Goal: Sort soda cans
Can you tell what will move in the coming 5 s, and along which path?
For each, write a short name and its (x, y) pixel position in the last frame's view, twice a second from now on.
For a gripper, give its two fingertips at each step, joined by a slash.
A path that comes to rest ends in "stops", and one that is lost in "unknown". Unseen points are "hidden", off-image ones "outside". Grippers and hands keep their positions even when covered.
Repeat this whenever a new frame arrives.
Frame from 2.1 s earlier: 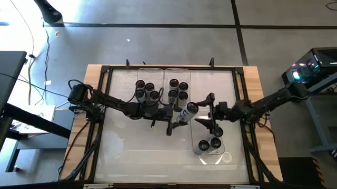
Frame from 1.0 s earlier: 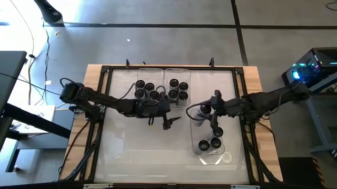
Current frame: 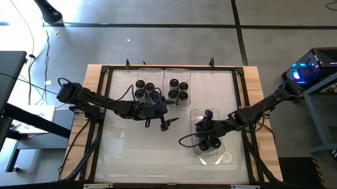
silver soda can with black top: (201, 134) (201, 136) (201, 136) (201, 136) (201, 136) (201, 136) (201, 136) (202, 136) (201, 129) (201, 121) (200, 112)
silver soda can with black top: (214, 134) (214, 134) (214, 134) (214, 134) (214, 134) (214, 134) (214, 133) (214, 133) (213, 127) (213, 119) (212, 111)
silver soda can with black top: (201, 147) (201, 147) (201, 147) (201, 147) (201, 147) (201, 147) (201, 147) (199, 146) (199, 138) (198, 130) (197, 121)
silver soda can with black top: (213, 145) (213, 145) (213, 145) (213, 145) (213, 145) (213, 145) (212, 144) (211, 143) (210, 137) (209, 129) (207, 120)
clear plastic bin: (207, 132) (207, 132) (207, 132) (207, 132) (207, 132) (207, 132) (207, 132) (207, 131) (206, 125) (206, 118) (205, 109)
robot's left gripper: (176, 103)/(179, 118) (176, 103)/(180, 118) (176, 105)/(179, 120) (154, 96)/(160, 110) (152, 101)/(157, 114) (152, 100)/(157, 114) (152, 102)/(157, 116) stops
robot's right gripper: (196, 135)/(195, 126) (195, 136)/(195, 126) (198, 132)/(198, 117) (211, 128)/(212, 114) (214, 173)/(213, 156) (209, 165)/(209, 155) (209, 160)/(210, 152) (206, 154)/(206, 153) (205, 146)/(205, 146) (204, 137)/(204, 137) (204, 128)/(204, 128)

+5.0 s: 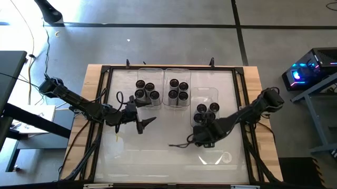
silver soda can with black top: (200, 112) (199, 102) (199, 98) (199, 96) stops
silver soda can with black top: (212, 111) (210, 101) (210, 97) (210, 95) stops
silver soda can with black top: (197, 121) (196, 111) (195, 106) (195, 104) (195, 103) (197, 103) stops
silver soda can with black top: (207, 120) (206, 110) (206, 105) (206, 103) stops
clear plastic bin: (205, 109) (204, 99) (204, 95) (204, 93) stops
robot's left gripper: (152, 103)/(156, 117) (152, 103)/(156, 117) (152, 103)/(156, 117) (152, 103)/(156, 117) (152, 103)/(156, 117) (152, 103)/(156, 117) (152, 103)/(156, 117) (152, 103)/(156, 117) (152, 103)/(156, 117) (152, 103)/(156, 117) (145, 100)/(150, 113)
robot's right gripper: (204, 128)/(204, 128) (201, 118)/(201, 118) (202, 112)/(202, 112) (202, 111)/(202, 110) (204, 111)/(203, 107) (204, 115)/(204, 110) (205, 119)/(205, 119) (203, 113)/(203, 113) (203, 111)/(203, 111) (201, 110)/(201, 110) (210, 116)/(210, 116)

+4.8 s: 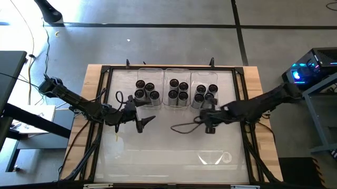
robot's left gripper: (151, 102)/(156, 116) (131, 92)/(135, 103) (124, 89)/(126, 100) (131, 97)/(131, 109) stops
robot's right gripper: (201, 115)/(201, 115) (219, 115)/(219, 115) (217, 113)/(217, 113) (216, 114)/(216, 114) (212, 116)/(212, 116) (212, 116)/(212, 116) (212, 115)/(212, 115) (212, 110)/(212, 110) stops

